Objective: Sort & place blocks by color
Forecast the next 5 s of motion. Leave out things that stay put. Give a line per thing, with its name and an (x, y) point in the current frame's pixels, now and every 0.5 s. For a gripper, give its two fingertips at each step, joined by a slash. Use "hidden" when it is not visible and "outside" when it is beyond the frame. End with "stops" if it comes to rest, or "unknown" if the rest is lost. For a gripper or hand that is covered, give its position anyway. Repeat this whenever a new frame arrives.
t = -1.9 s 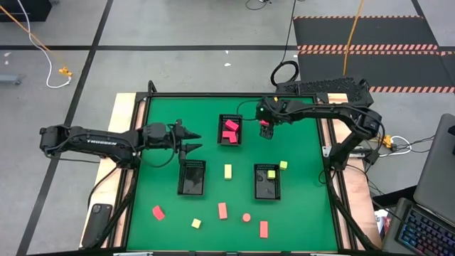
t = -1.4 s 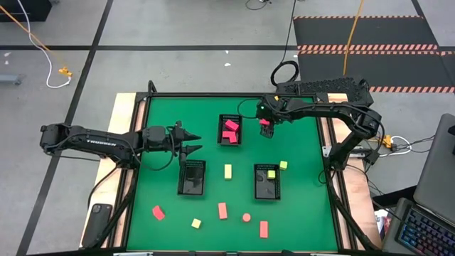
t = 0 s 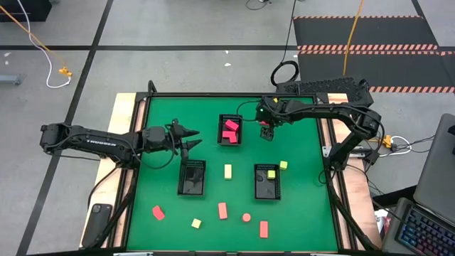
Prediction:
salmon pink cylinder: (246, 218) (246, 218) (246, 218) (246, 218) (246, 218) (246, 218) (246, 218) (246, 218) (246, 218) (242, 213) (237, 209)
robot's left gripper: (200, 133)/(202, 140) (198, 121)/(202, 129) (198, 128)/(201, 135) (202, 141)/(204, 149) (199, 147)/(202, 156) (206, 151)/(209, 158) (214, 160)/(217, 167) stops
robot's right gripper: (262, 129)/(266, 117) (261, 129)/(266, 117) (271, 138)/(275, 125) (270, 155)/(274, 141) (255, 185)/(254, 169) (252, 215)/(247, 199) (249, 226)/(244, 210) (247, 225)/(242, 210) (246, 222)/(243, 212) (246, 221)/(243, 213) (243, 218)/(241, 212)

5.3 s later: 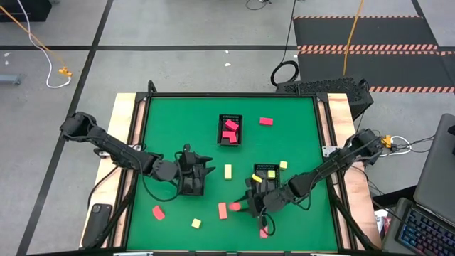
salmon pink cylinder: (235, 207) (229, 193) (223, 179) (218, 168) (217, 167) (212, 163) (200, 161) (193, 166) stops
robot's left gripper: (214, 160)/(216, 169) (214, 167)/(216, 177) (216, 163)/(219, 180) (219, 160)/(222, 174) (220, 164)/(221, 171) (214, 161)/(216, 167) (199, 160)/(202, 165) (195, 162)/(200, 171) (194, 161)/(201, 173) (192, 162)/(197, 170) (193, 163)/(198, 170)
robot's right gripper: (236, 209)/(234, 203) (225, 180)/(225, 174) (222, 171)/(223, 164) (220, 171)/(220, 164) (219, 170)/(219, 163) (219, 170)/(219, 159) (223, 171)/(223, 159) stops

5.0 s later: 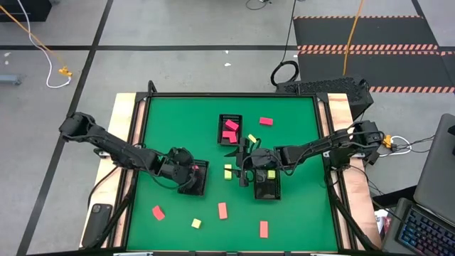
robot's left gripper: (193, 163)/(198, 170) (194, 164)/(199, 172) (191, 179)/(193, 189) (172, 199)/(171, 211) (163, 209)/(157, 220) (161, 210)/(154, 220) (162, 209)/(155, 218) (161, 211)/(158, 217) (178, 203)/(178, 210) (189, 176)/(190, 182) (188, 169)/(193, 184)

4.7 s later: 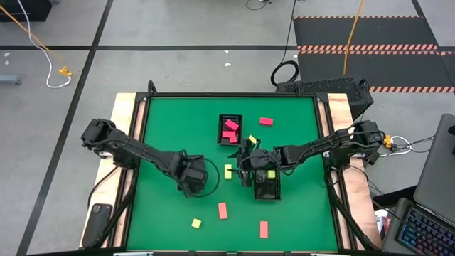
salmon pink rectangular block: (223, 210) (223, 210) (223, 210) (223, 210) (223, 210) (223, 210) (223, 210) (223, 210) (223, 210) (222, 210) (219, 195)
robot's left gripper: (190, 172)/(192, 178) (188, 168)/(194, 184) (214, 169)/(219, 181) (212, 189)/(215, 202) (216, 203)/(224, 211) (218, 213)/(227, 219) (214, 213)/(224, 220) (214, 203)/(224, 209) (217, 202)/(225, 207) (217, 201)/(222, 206) (217, 188)/(220, 192)
robot's right gripper: (227, 168)/(227, 157) (231, 167)/(231, 156) (246, 171)/(246, 159) (262, 188)/(260, 176) (252, 159)/(255, 147) (251, 148)/(255, 137) stops

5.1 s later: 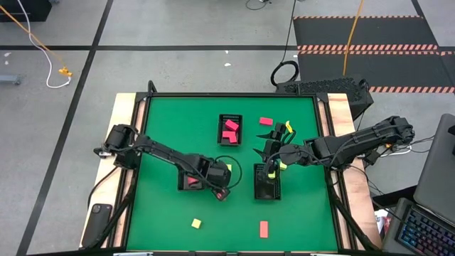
salmon pink rectangular block: (219, 192) (213, 183) hidden (213, 183) (213, 183) (213, 183) hidden hidden hidden hidden hidden
robot's left gripper: (215, 183)/(218, 188) (211, 172)/(215, 175) (218, 179)/(220, 185) (214, 174)/(213, 191) (213, 176)/(214, 193) (213, 171)/(214, 190) (213, 172)/(214, 190) (215, 172)/(216, 190) (214, 172)/(217, 187) (219, 171)/(221, 184) (204, 159)/(205, 173)

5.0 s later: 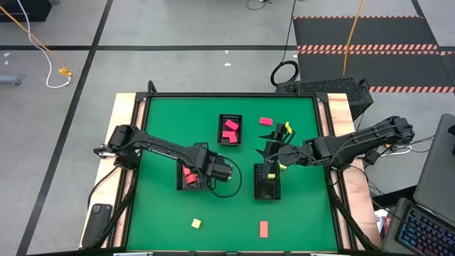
robot's left gripper: (204, 159)/(205, 173) (197, 155)/(199, 168) (193, 155)/(195, 169) (193, 156)/(195, 169) (204, 168)/(207, 179) (212, 168)/(216, 179) (209, 178)/(212, 189) (208, 183)/(212, 194) (207, 186)/(210, 197) (211, 186)/(214, 198) (217, 157)/(222, 168)

